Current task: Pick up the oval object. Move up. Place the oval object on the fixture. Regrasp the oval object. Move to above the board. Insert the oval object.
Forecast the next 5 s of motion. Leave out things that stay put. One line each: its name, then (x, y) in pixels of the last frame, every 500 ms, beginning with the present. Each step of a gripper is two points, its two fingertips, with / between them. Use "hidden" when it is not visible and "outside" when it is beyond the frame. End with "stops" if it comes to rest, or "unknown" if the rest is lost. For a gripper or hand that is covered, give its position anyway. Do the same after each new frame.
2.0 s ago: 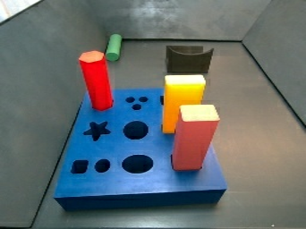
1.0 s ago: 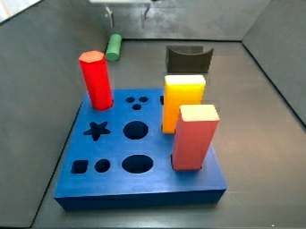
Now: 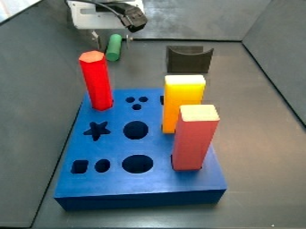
green oval peg: (114, 47) (116, 47) (119, 48) (123, 48) (124, 48) (125, 44) (125, 38) (126, 31) (125, 19) (125, 5) hidden
gripper: (128, 49)/(103, 50) (133, 52)/(108, 53) (142, 57)/(117, 57) (133, 55)/(122, 57) (133, 55)/(122, 57) (134, 55)/(124, 57) (135, 48)/(124, 50) (135, 38)/(124, 40) (135, 27)/(123, 29) (134, 14)/(122, 16) outside

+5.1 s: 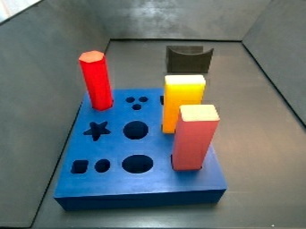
green oval peg: hidden hidden hidden hidden (170, 3) (180, 10) (189, 12) (190, 20) (189, 36) (188, 48) (188, 50)
gripper: outside outside outside outside (180, 7)/(164, 8) (193, 9)/(177, 10) (203, 9)/(187, 9) (204, 12)/(188, 12) (201, 37)/(186, 36) (206, 49)/(179, 49) (213, 31)/(180, 31)

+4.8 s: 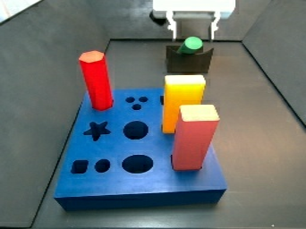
gripper: (211, 41)/(179, 41) (216, 15)/(182, 15) (206, 8)/(170, 6) (186, 8)/(150, 6) (167, 34)/(134, 31) (164, 52)/(136, 43) (161, 55)/(140, 39) (159, 56)/(145, 34) (155, 56)/(151, 27) (150, 56)/(153, 24) (149, 55)/(152, 24)

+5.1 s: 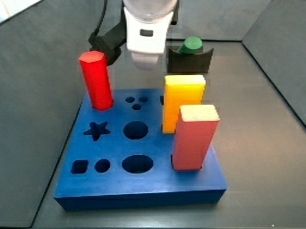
green oval peg: (188, 50) (188, 50) (188, 50) (188, 50) (188, 50) (202, 30) (216, 10) (229, 0) hidden (155, 0) (149, 3)
gripper: (149, 55)/(152, 24) (152, 55)/(153, 23) (167, 55)/(167, 23) (180, 55)/(181, 24) (189, 56)/(190, 24) (200, 39)/(201, 24) (220, 9)/outside outside outside outside outside

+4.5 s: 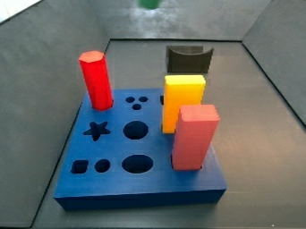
green oval peg: (155, 0) (149, 3) (142, 6) (135, 9) (137, 14) (128, 30) (125, 47) (122, 56) (122, 74) (126, 92) (133, 109)
gripper: outside outside outside outside outside outside (148, 3)/outside (142, 29)/(117, 18) (135, 55)/(121, 39) (127, 72)/(125, 53) (131, 87)/(134, 68)

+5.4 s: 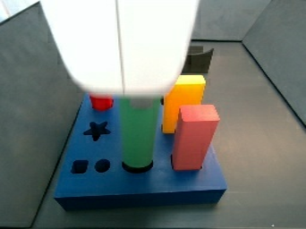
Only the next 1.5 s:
pink rectangular block: (193, 137) (196, 137) (198, 136) (200, 136)
gripper: (144, 106)/(145, 85) (142, 114)/(141, 93) (154, 136)/(152, 115) (152, 143)/(151, 122)

